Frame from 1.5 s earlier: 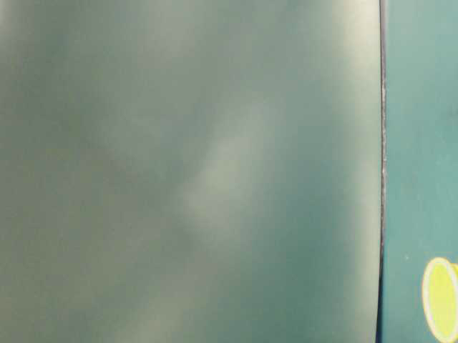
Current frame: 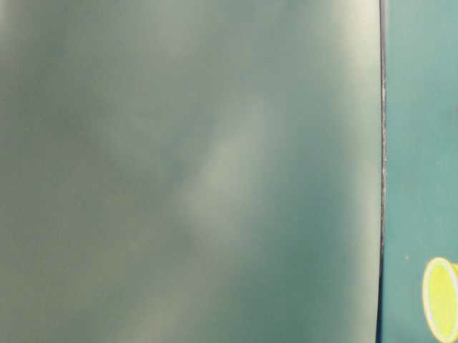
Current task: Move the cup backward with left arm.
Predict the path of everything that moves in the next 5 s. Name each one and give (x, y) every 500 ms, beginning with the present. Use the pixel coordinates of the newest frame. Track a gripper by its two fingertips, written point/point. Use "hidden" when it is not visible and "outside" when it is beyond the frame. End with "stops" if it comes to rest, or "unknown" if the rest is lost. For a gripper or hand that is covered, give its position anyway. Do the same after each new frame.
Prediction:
yellow plastic cup: (442, 300) (442, 300) (442, 300) (442, 298) (443, 295) (441, 291) (432, 283) (423, 275) (409, 271) (391, 268) (375, 262)
black robot gripper: outside outside (445, 329)/(457, 342) (444, 322)/(457, 339) (441, 310)/(457, 334) (438, 299)/(456, 326) (426, 290)/(449, 303) (415, 281)/(442, 280) (402, 274)/(425, 268) (387, 269)/(403, 262) (373, 261)/(385, 255)

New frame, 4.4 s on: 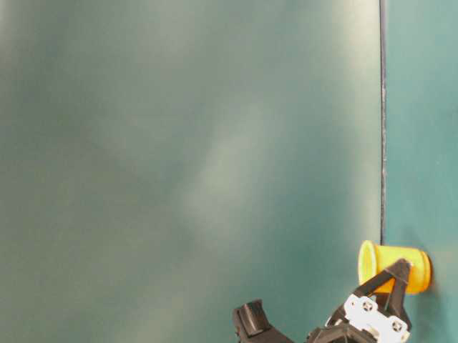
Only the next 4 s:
yellow plastic cup: (394, 269) (376, 262) (372, 264) stops
black robot gripper: (389, 270)/(406, 263) (373, 261)/(385, 255) (369, 262)/(381, 256) stops

